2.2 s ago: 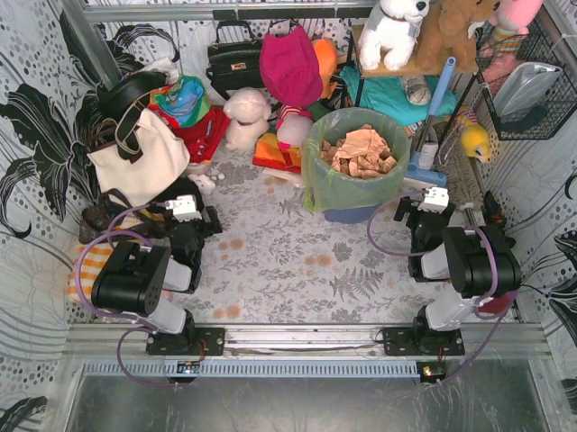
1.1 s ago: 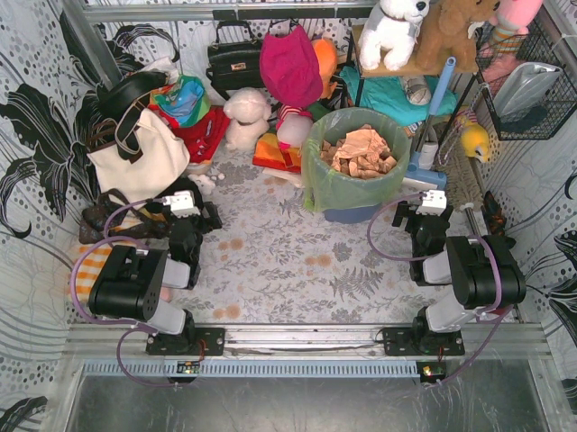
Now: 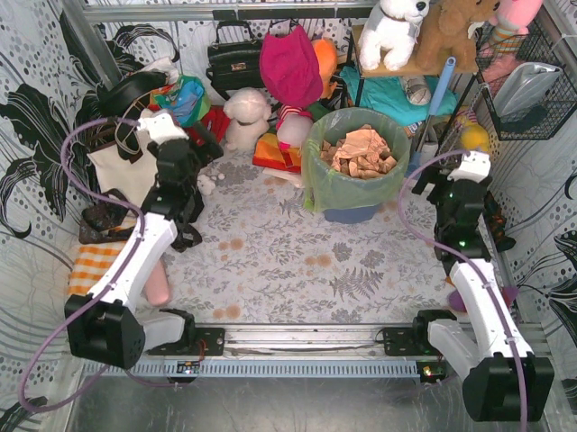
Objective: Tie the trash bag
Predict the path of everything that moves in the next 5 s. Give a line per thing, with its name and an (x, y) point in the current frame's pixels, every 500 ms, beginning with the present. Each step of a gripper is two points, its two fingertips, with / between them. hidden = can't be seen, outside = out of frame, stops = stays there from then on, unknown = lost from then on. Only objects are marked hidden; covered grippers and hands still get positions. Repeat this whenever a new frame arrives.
blue trash bin: (355, 166) (355, 166) (355, 166) (355, 166) (355, 168) (355, 171) (348, 177) (326, 197) (289, 235) (294, 240) (296, 241)
green trash bag with crumpled paper: (355, 160) (355, 160) (355, 160) (355, 160) (355, 162) (354, 164) (346, 170) (324, 191) (286, 232) (292, 237) (293, 238)
robot's left gripper: (183, 146)/(214, 133) (255, 121)/(288, 114) (296, 130)/(319, 127) (299, 137)/(315, 135) (303, 142)/(315, 141) (308, 143)/(310, 142) (308, 145)/(310, 145) (276, 172)/(278, 172) (235, 223)/(237, 223) (241, 227)/(243, 227) (238, 221)/(260, 221)
robot's right gripper: (425, 170)/(459, 179) (425, 153)/(462, 159) (409, 141)/(436, 147) (402, 143)/(417, 147) (402, 144)/(410, 146) (403, 144)/(405, 145) (402, 147)/(402, 147) (372, 164)/(372, 164) (334, 208)/(334, 208) (340, 223)/(341, 223) (329, 217)/(348, 217)

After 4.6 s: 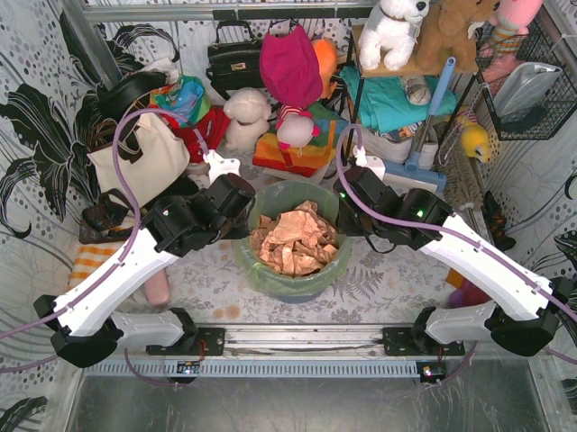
robot's left gripper: (242, 225)/(249, 226) (234, 218)/(261, 218) (205, 223)/(232, 216) (214, 276)/(236, 267) (233, 286)/(253, 274) (246, 286)/(260, 276) (247, 285)/(253, 281) (247, 285)/(249, 283) (247, 277)/(247, 277) stops
robot's right gripper: (337, 222)/(344, 222) (329, 209)/(351, 210) (363, 191)/(385, 195) (373, 213)/(393, 217) (373, 213)/(394, 218) (374, 214)/(394, 218) (374, 216)/(394, 220) (374, 220)/(394, 225) (375, 236)/(391, 242) (347, 250)/(356, 256) (334, 254)/(339, 257)

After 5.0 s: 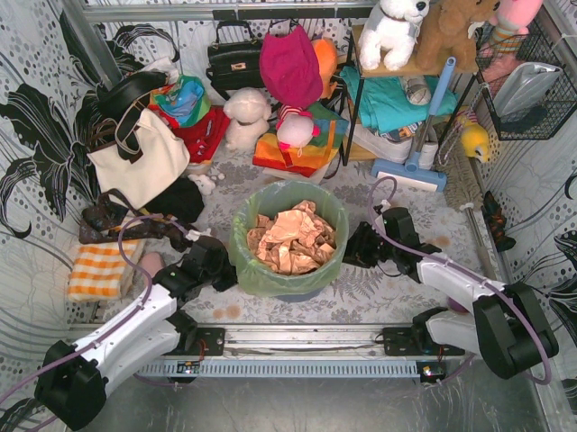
robot's left gripper: (247, 278)/(247, 278) (247, 278)/(247, 278) (248, 279)/(248, 279) (248, 280)/(248, 280) (248, 280)/(248, 280) (248, 280)/(248, 280) (242, 270)/(242, 270) (236, 272)/(236, 272) stops
robot's right gripper: (334, 254)/(339, 257) (335, 261)/(337, 263) (333, 263)/(336, 266) (336, 254)/(339, 260) (334, 258)/(336, 264) (332, 258)/(332, 258) (341, 250)/(341, 250) (363, 253)/(363, 253) (339, 259)/(347, 265) (331, 257)/(338, 263) (334, 264)/(334, 264)

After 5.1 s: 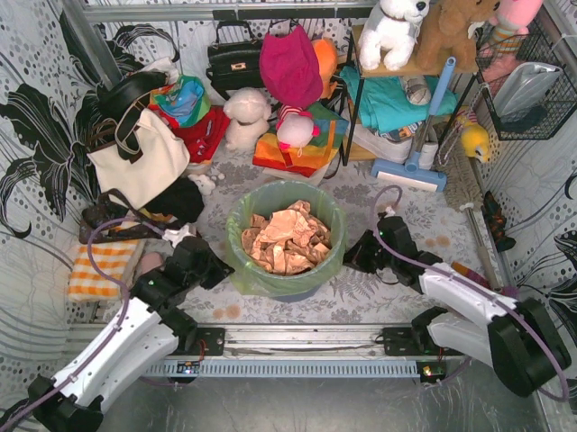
robot's left gripper: (232, 270)/(232, 270) (217, 241)/(217, 241) (231, 219)/(231, 219) (239, 221)/(239, 221) (241, 226)/(241, 226) (243, 228)/(243, 228) (247, 231)/(247, 231) stops
robot's right gripper: (338, 259)/(338, 259) (349, 224)/(349, 224) (349, 201)/(349, 201) (347, 220)/(354, 224) (333, 250)/(340, 256) (329, 258)/(330, 258) (349, 235)/(349, 235) (355, 229)/(355, 229) (341, 242)/(349, 248) (331, 252)/(338, 258) (327, 253)/(332, 258)

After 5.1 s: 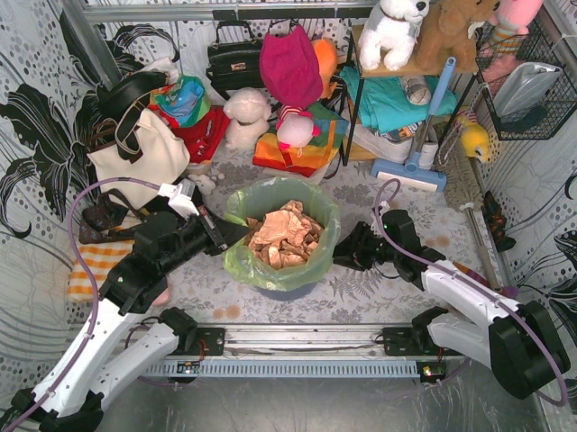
robot's left gripper: (250, 230)/(250, 230) (251, 230)/(251, 230) (250, 230)/(250, 230) (256, 224)/(256, 224) (262, 218)/(262, 218) (260, 225)/(260, 225) (261, 225)/(261, 225) (260, 225)/(260, 225) (263, 224)/(263, 224) (268, 218)/(268, 218) (266, 224)/(266, 224)
robot's right gripper: (327, 254)/(332, 259) (329, 255)/(329, 255) (344, 231)/(344, 231) (339, 201)/(339, 201) (348, 212)/(353, 215) (331, 248)/(339, 254) (324, 249)/(327, 253) (326, 248)/(326, 248) (337, 211)/(337, 211) (339, 206)/(341, 207) (332, 243)/(339, 250)

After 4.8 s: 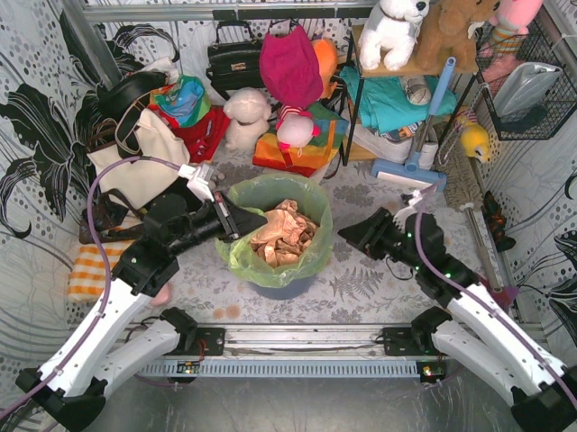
blue trash bin: (280, 239) (280, 239) (279, 239) (278, 239) (277, 239) (292, 242) (297, 250) (299, 244) stops
green trash bag with crumpled paper: (277, 230) (277, 231) (277, 231) (275, 230) (279, 229) (288, 232) (293, 242) (297, 231) (300, 222) (298, 216) (297, 212)
robot's left gripper: (267, 220)/(267, 220) (262, 230)/(262, 230) (262, 230)/(262, 230) (262, 230)/(262, 230) (261, 229)/(261, 229) (277, 217)/(277, 217) (305, 196)/(305, 196) (292, 179)/(292, 179) (278, 155)/(278, 155) (271, 142)/(271, 142) (243, 162)/(243, 162)
robot's right gripper: (339, 232)/(346, 237) (326, 243)/(330, 251) (324, 240)/(324, 248) (321, 241)/(321, 241) (336, 223)/(336, 223) (319, 187)/(319, 187) (296, 181)/(296, 181) (316, 170)/(316, 170) (332, 151)/(332, 151) (310, 123)/(310, 123) (332, 144)/(332, 144)

